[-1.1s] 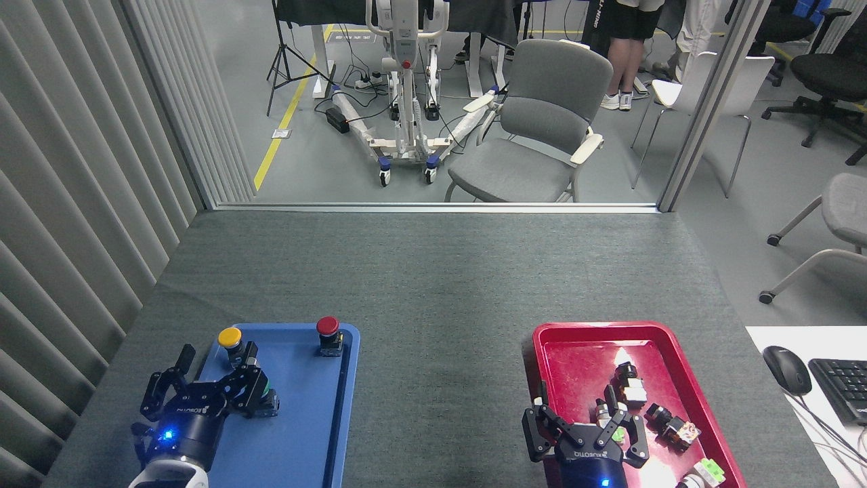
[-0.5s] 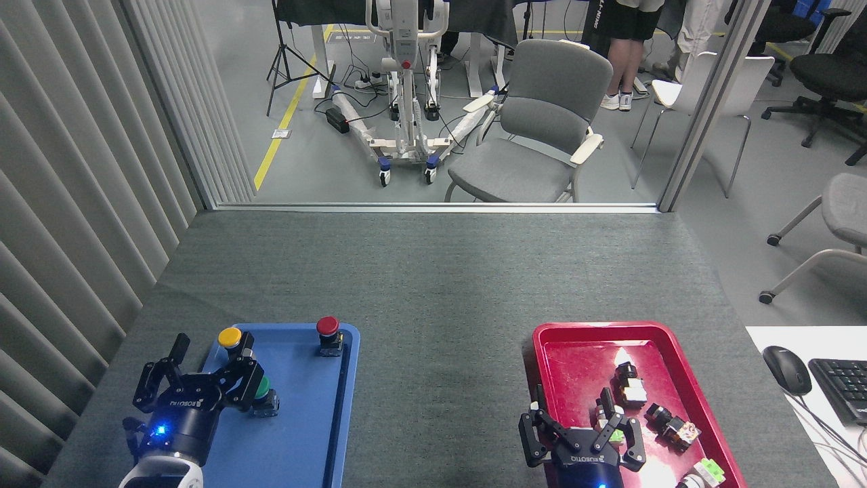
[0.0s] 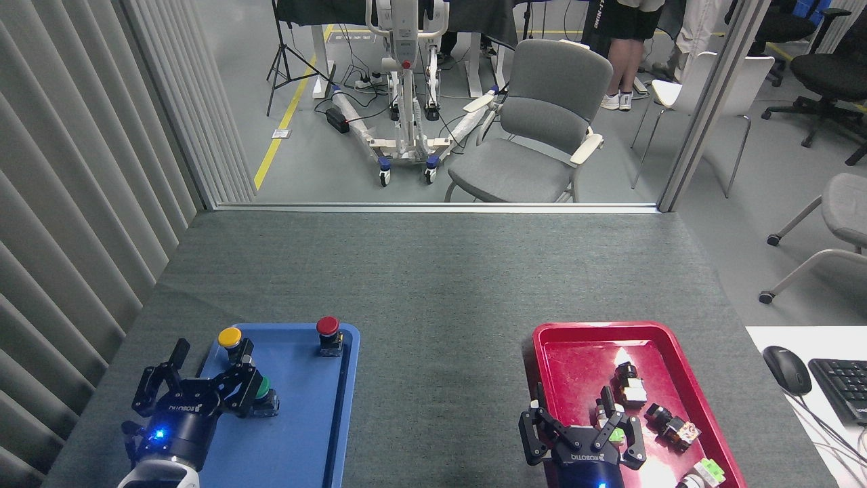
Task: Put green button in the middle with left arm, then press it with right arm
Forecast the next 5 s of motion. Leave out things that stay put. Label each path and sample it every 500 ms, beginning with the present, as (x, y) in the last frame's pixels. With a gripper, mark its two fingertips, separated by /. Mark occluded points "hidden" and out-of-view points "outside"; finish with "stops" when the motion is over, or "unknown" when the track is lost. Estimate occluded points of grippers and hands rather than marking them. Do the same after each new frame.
green push button: (261, 396) (261, 396) (261, 396) (259, 395) (318, 395) (422, 399) (448, 412) stops
robot's left gripper: (185, 337)/(243, 335) (187, 372)/(244, 371) (218, 392)/(271, 394) (244, 386)/(266, 387) (280, 369)/(280, 369) (441, 383)/(441, 383) (429, 394)/(470, 424) (339, 354)/(391, 374) (212, 355)/(272, 360) (218, 332)/(277, 342) (219, 319)/(278, 330)
robot's right gripper: (601, 387)/(540, 385) (602, 379)/(541, 378) (598, 377)/(537, 376) (596, 382)/(535, 381) (596, 381)/(535, 380) (593, 384)/(532, 384) (576, 380)/(532, 381) (467, 378)/(467, 378) (456, 398)/(456, 398) (485, 379)/(436, 390) (562, 376)/(501, 375)

